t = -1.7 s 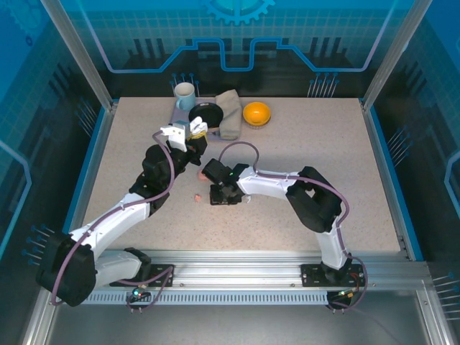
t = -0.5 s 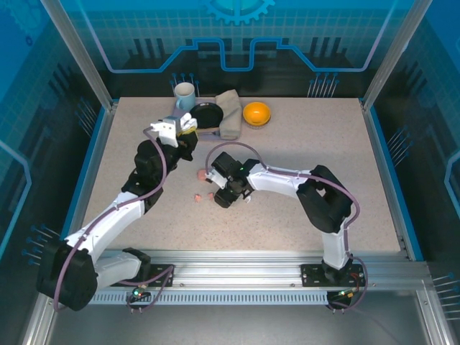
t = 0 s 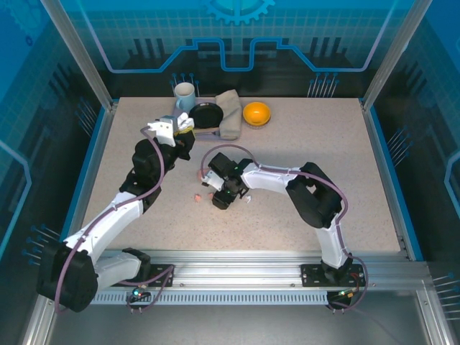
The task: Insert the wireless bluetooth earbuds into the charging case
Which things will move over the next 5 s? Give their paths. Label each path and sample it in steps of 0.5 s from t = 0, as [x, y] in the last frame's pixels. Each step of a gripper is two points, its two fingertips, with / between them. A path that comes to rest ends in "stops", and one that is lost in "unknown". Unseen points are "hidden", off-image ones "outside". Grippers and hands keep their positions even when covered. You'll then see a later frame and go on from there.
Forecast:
robot's right gripper: [219, 204]/[225, 194] [222, 199]/[225, 194] [231, 196]/[234, 195] [232, 187]/[235, 187] [232, 189]/[239, 189] [230, 189]/[238, 188] [230, 193]/[240, 191] [228, 196]/[237, 193] [230, 195]/[236, 193] [234, 190]/[239, 189] [262, 176]/[266, 175]

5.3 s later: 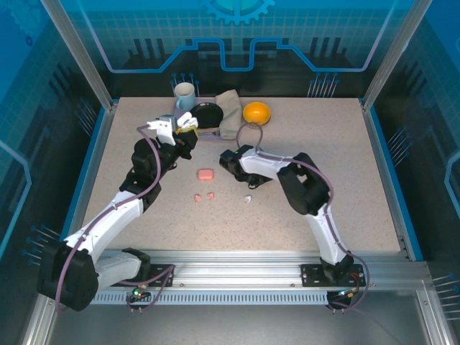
robot's right gripper: [271, 176]/[275, 174] [245, 181]/[253, 175] [262, 167]/[275, 166] [251, 170]/[263, 171] [255, 175]/[267, 177] [257, 176]/[269, 177] [254, 177]/[266, 178] [255, 181]/[267, 182] [255, 180]/[267, 181] [250, 171]/[262, 168] [253, 176]/[265, 172]

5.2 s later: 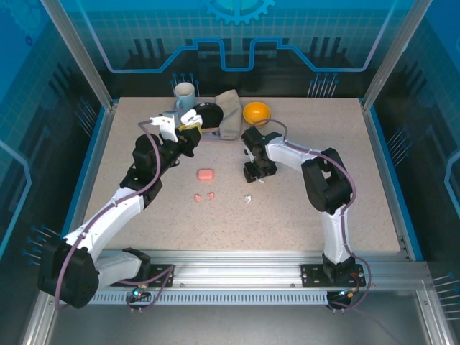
white charging case: [191, 119] [191, 119] [191, 119] [192, 119] [192, 119] [193, 119] [196, 119] [214, 127] [239, 132] [252, 122] [264, 113]
robot's left gripper: [194, 124]/[198, 125] [194, 124]/[198, 125] [194, 124]/[198, 125] [194, 124]/[199, 125] [195, 124]/[199, 125] [195, 124]/[200, 125] [197, 124]/[201, 125] [216, 133]/[221, 135] [243, 137]/[247, 141] [260, 123]/[265, 127] [264, 119]/[269, 122]
robot's right gripper: [252, 179]/[264, 176] [253, 179]/[264, 175] [254, 179]/[263, 176] [255, 179]/[264, 176] [255, 179]/[263, 177] [257, 179]/[262, 177] [260, 178]/[265, 177] [267, 143]/[273, 143] [279, 109]/[285, 110] [277, 107]/[281, 109] [273, 106]/[277, 108]

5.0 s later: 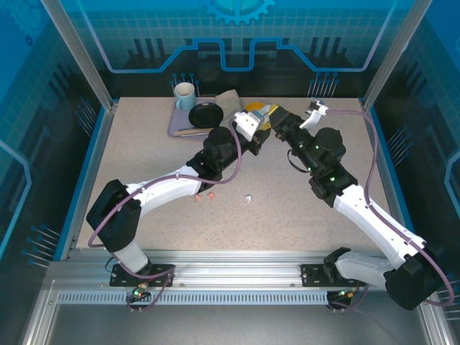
robot's left gripper: [264, 119]/[269, 122] [265, 116]/[270, 120] [265, 117]/[270, 120] [265, 117]/[270, 120] [265, 118]/[270, 121] [265, 118]/[270, 121] [266, 120]/[270, 123] [266, 121]/[271, 124] [267, 122]/[272, 125] [267, 124]/[271, 127] [268, 128]/[272, 132]
robot's right gripper: [273, 106]/[277, 108] [270, 108]/[273, 110] [268, 108]/[271, 110] [266, 108]/[270, 110] [266, 110]/[269, 111] [265, 110]/[268, 111] [265, 113]/[268, 114] [267, 117]/[270, 118] [267, 117]/[270, 118] [266, 116]/[269, 117] [268, 121]/[270, 122]

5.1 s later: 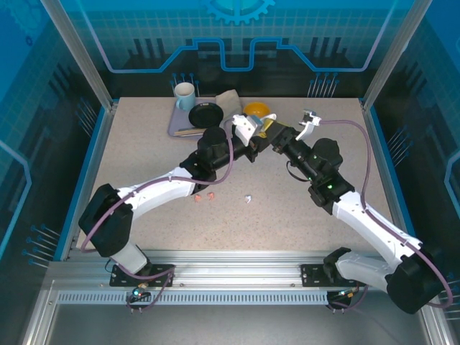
robot's right gripper: [268, 121]/[270, 121] [267, 121]/[270, 121] [266, 120]/[269, 120] [266, 122]/[269, 122] [265, 123]/[269, 123] [265, 122]/[268, 122] [263, 123]/[267, 123] [263, 128]/[268, 126] [261, 127]/[266, 126] [260, 121]/[267, 122] [267, 116]/[276, 119]

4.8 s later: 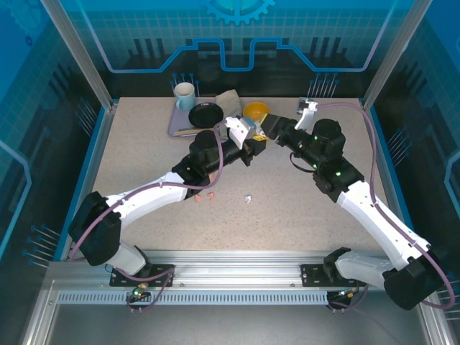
white charging case: [261, 127] [263, 126] [262, 125] [262, 126] [263, 127] [263, 127] [261, 128] [259, 128] [241, 126] [215, 127] [203, 128]
white earbud: [259, 129] [260, 130] [259, 130] [258, 131] [259, 132] [258, 132] [257, 132] [255, 132] [237, 130] [212, 130] [200, 131]
robot's left gripper: [265, 130]/[269, 135] [266, 128]/[270, 133] [263, 129]/[267, 134] [263, 130]/[266, 134] [263, 132]/[267, 136] [264, 132]/[267, 136] [263, 133]/[266, 137] [262, 132]/[266, 137] [240, 129]/[244, 133] [213, 131]/[218, 134] [201, 132]/[206, 134]
robot's right gripper: [264, 115]/[272, 117] [273, 128]/[281, 131] [273, 136]/[275, 137] [264, 136]/[265, 137] [263, 135]/[264, 136] [262, 136]/[263, 136] [264, 132]/[265, 132] [270, 127]/[271, 127] [277, 150]/[288, 155] [256, 191]/[274, 195] [242, 195]/[258, 196]

